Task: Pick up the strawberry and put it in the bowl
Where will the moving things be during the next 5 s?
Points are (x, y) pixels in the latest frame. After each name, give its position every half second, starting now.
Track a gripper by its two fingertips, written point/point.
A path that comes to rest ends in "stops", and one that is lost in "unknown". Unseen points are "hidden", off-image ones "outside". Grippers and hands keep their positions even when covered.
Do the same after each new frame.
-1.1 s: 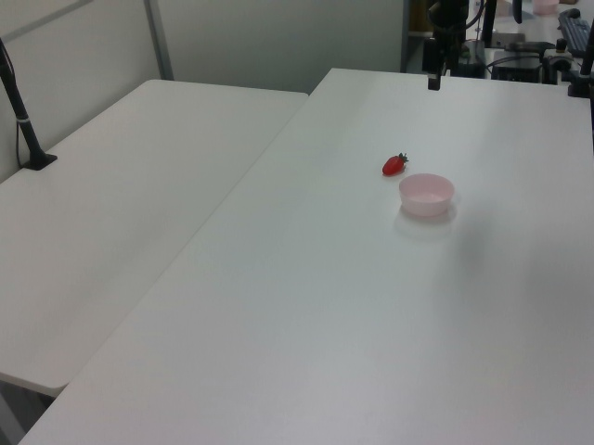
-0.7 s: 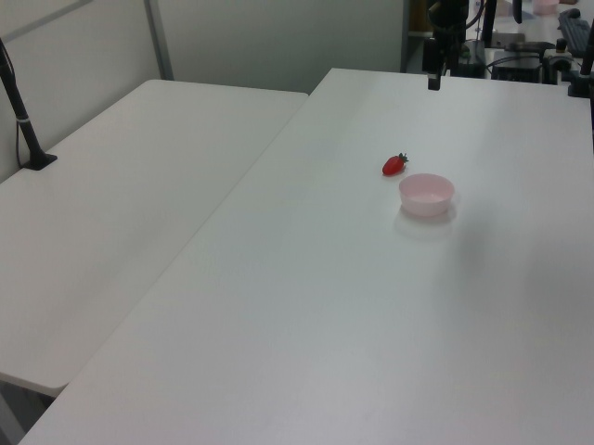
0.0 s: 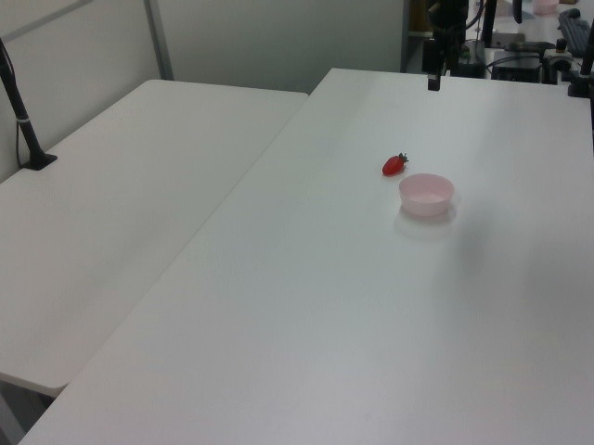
gripper: (451, 71)/(434, 90) (452, 67)/(436, 86) (441, 74)/(426, 92) (432, 86)/(417, 104) (425, 101)/(411, 119) (421, 111)/(410, 129) (413, 129)/(403, 148) (400, 142)/(396, 161) (394, 152)/(398, 170) (391, 160)/(396, 171) (398, 161)/(402, 170)

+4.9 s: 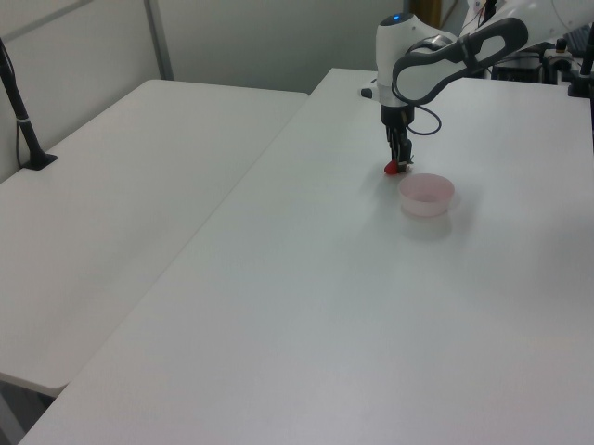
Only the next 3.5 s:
red strawberry: (397, 166) (412, 144) (416, 150) (422, 174) (425, 185) (421, 195) stops
gripper: (396, 162)/(401, 171) (410, 141)/(415, 150) (416, 146)/(420, 155) (422, 168)/(426, 178) (426, 170)/(430, 183) (422, 134)/(427, 153) (432, 83)/(430, 103) (441, 67)/(429, 87)

